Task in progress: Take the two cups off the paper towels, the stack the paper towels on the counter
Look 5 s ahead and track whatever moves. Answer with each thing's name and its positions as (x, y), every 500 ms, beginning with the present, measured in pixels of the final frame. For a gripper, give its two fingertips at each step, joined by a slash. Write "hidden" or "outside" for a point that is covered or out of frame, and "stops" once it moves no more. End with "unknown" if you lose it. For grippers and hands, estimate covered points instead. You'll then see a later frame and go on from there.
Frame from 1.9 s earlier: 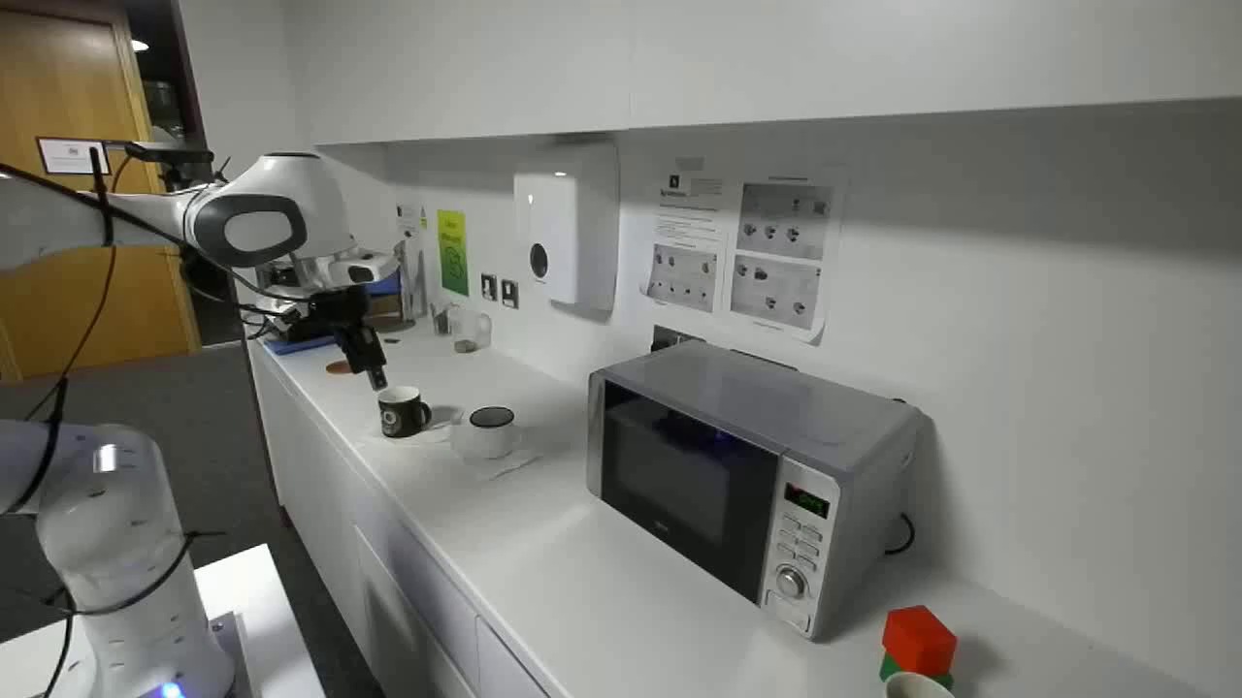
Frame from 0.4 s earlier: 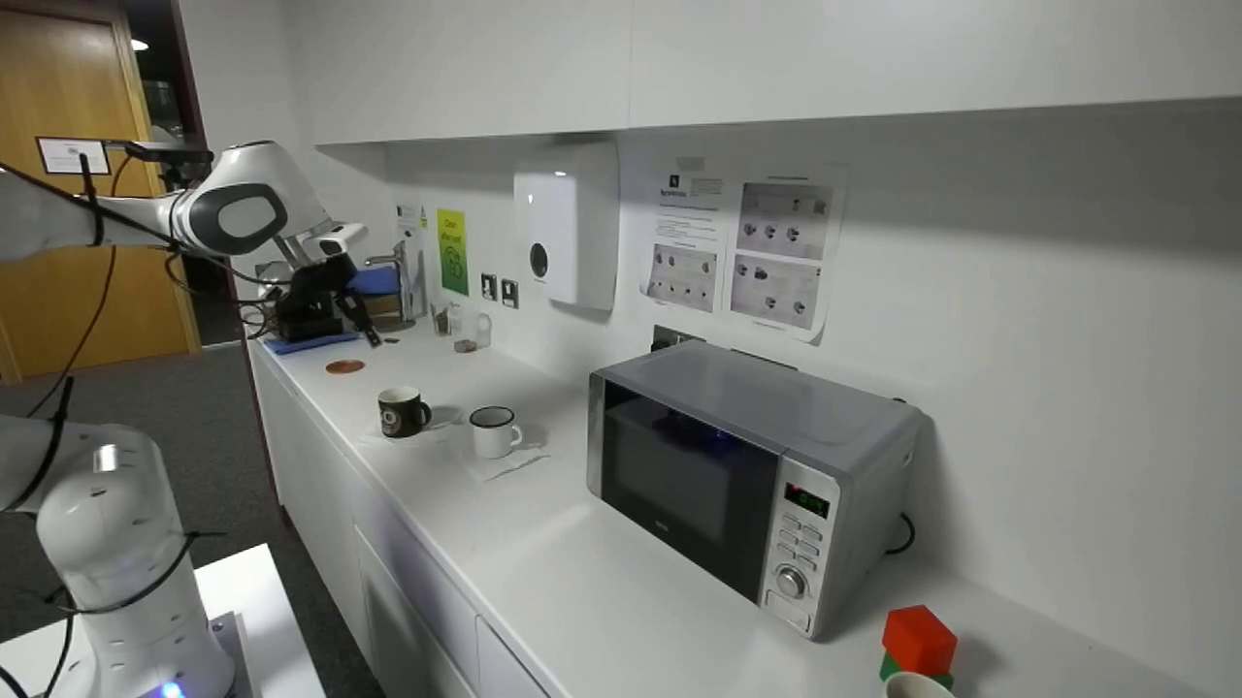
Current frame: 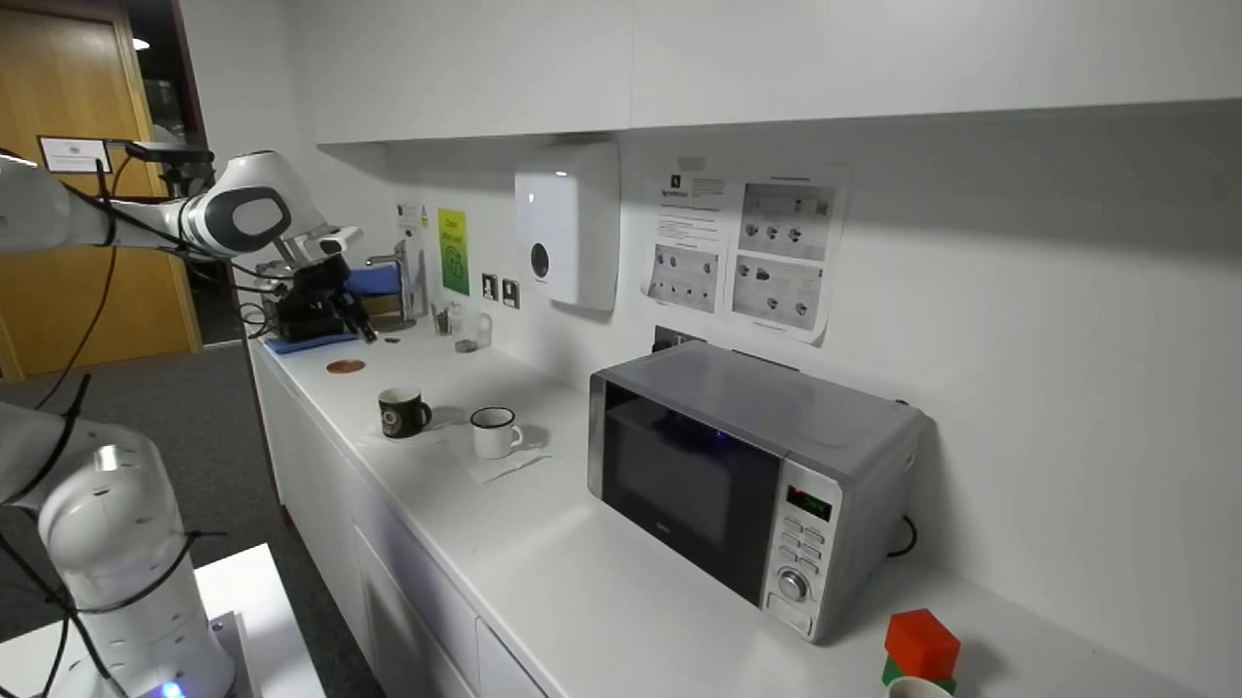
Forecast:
gripper: (374, 341)/(360, 332) (376, 341)/(363, 332) (388, 340)/(372, 327) (394, 360)/(375, 347) (404, 365)/(380, 354) (406, 368)/(371, 363) (407, 371)/(369, 367) (409, 373)/(370, 370) (417, 374)/(379, 371) (429, 377)/(392, 373) (434, 390)/(394, 388)

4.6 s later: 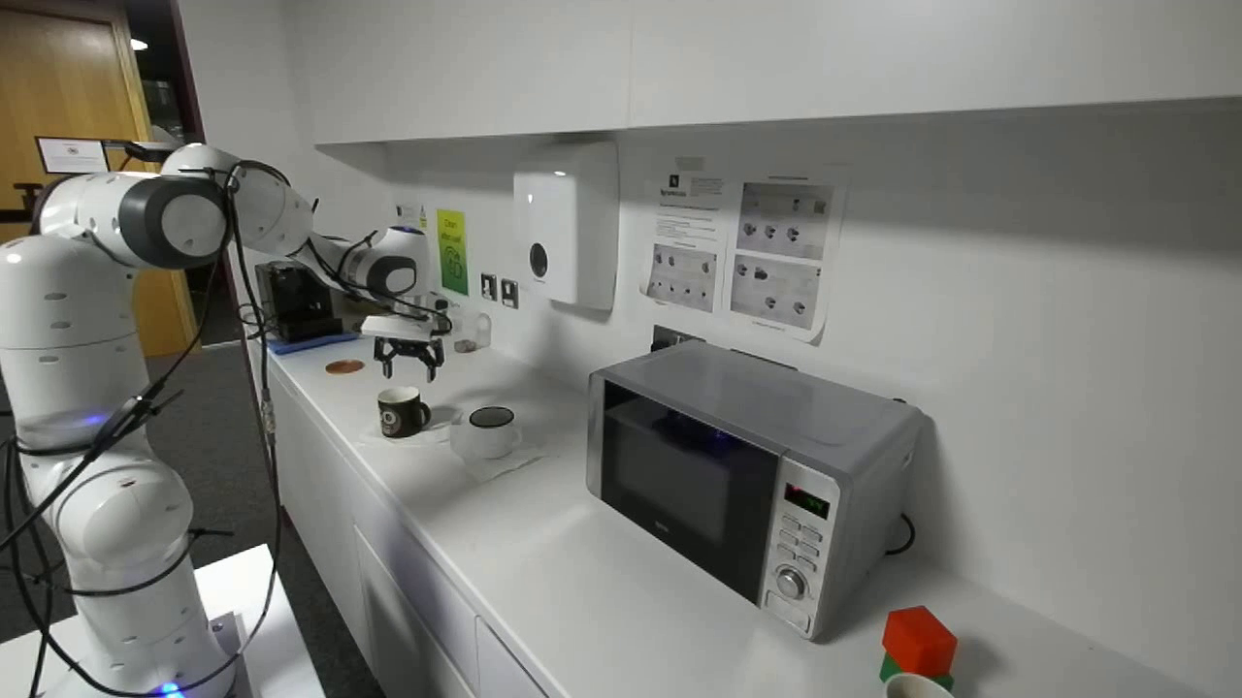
black mug: (402, 411) (402, 411) (402, 411) (402, 411) (402, 411) (402, 411) (402, 411) (402, 411) (402, 410) (395, 405) (388, 381)
gripper: (430, 381)/(392, 377) (434, 391)/(395, 390) (435, 396)/(395, 396) (433, 400)/(393, 399) (432, 401)/(392, 399) (430, 399)/(390, 398) (440, 401)/(401, 401) (434, 413)/(410, 413) (424, 417)/(421, 417) (415, 413)/(412, 413) (409, 390)/(406, 390)

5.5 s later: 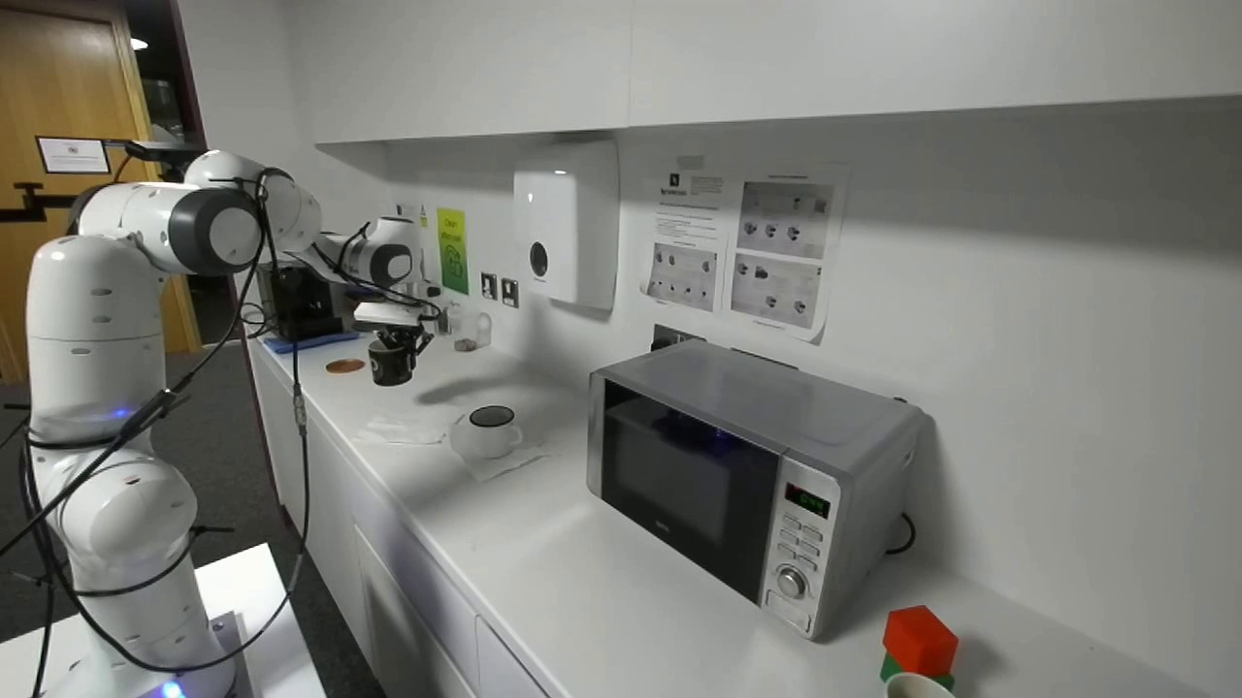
black mug: (390, 361) (394, 359) (398, 358) (403, 358) (409, 367) (412, 377) stops
gripper: (411, 371)/(408, 371) (418, 365)/(415, 365) (416, 364)/(414, 364) (421, 364)/(419, 364) (425, 373)/(422, 373) (430, 382)/(428, 382) (440, 377)/(421, 375) (453, 369)/(423, 366) (469, 366)/(439, 360) (470, 380)/(443, 370) (460, 381)/(440, 369)

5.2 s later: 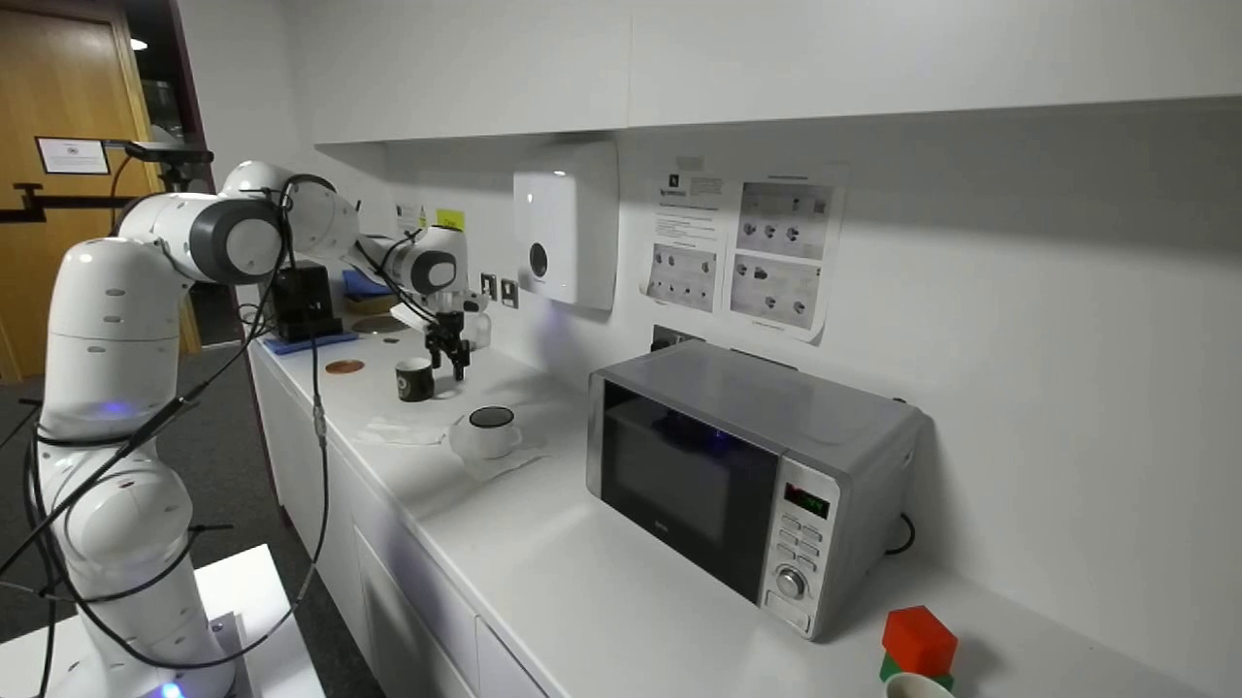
gripper: (458, 381)/(438, 369) (457, 385)/(444, 370) (473, 387)/(467, 372) (485, 393)/(484, 379) (480, 398)/(484, 385) (486, 401)/(487, 389) (494, 409)/(490, 398) (499, 410)/(492, 397) (497, 416)/(488, 402) (493, 427)/(485, 414) (489, 428)/(487, 423)

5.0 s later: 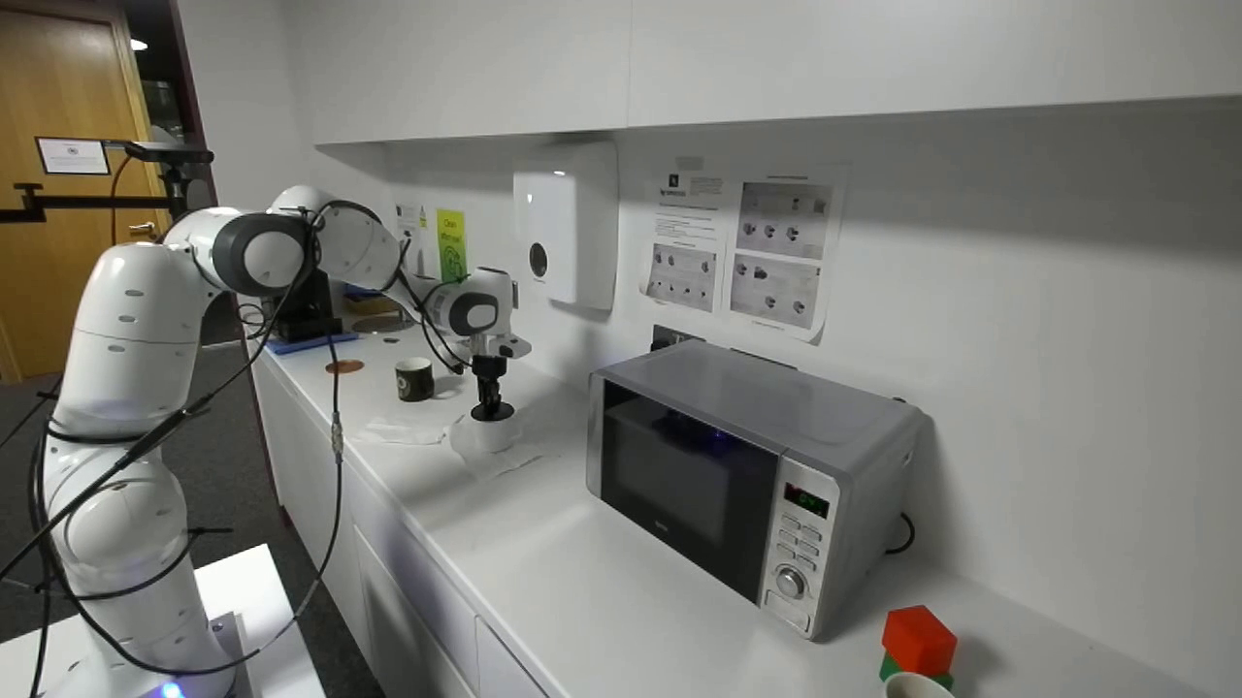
white mug with dark rim: (495, 427) (493, 427) (491, 420) (482, 406) (479, 407) (478, 414) stops

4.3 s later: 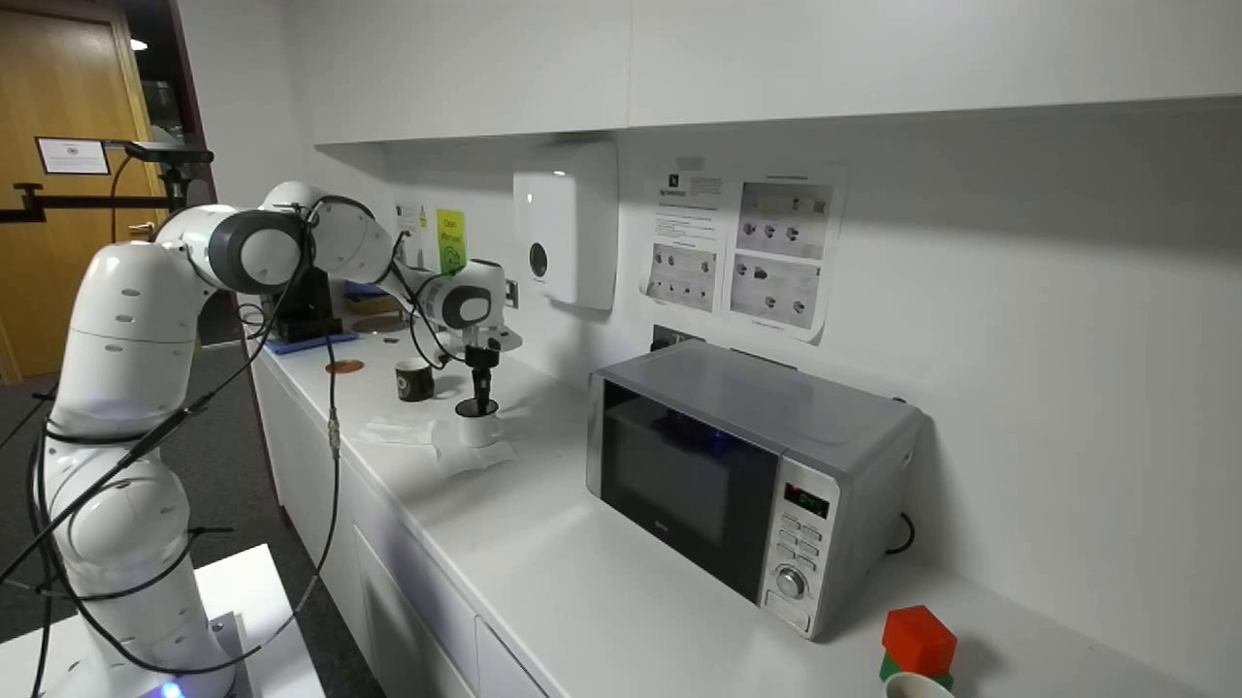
white mug with dark rim: (479, 423) (481, 422) (483, 421) (485, 420) (477, 402) (470, 385) (474, 376) stops
gripper: (482, 418)/(480, 402) (484, 418)/(483, 409) (484, 415)/(484, 414) (483, 413)/(483, 412) (474, 388)/(474, 387) (465, 380)/(464, 379) (466, 375)/(464, 374) (469, 369)/(468, 368) (466, 364)/(465, 363) stops

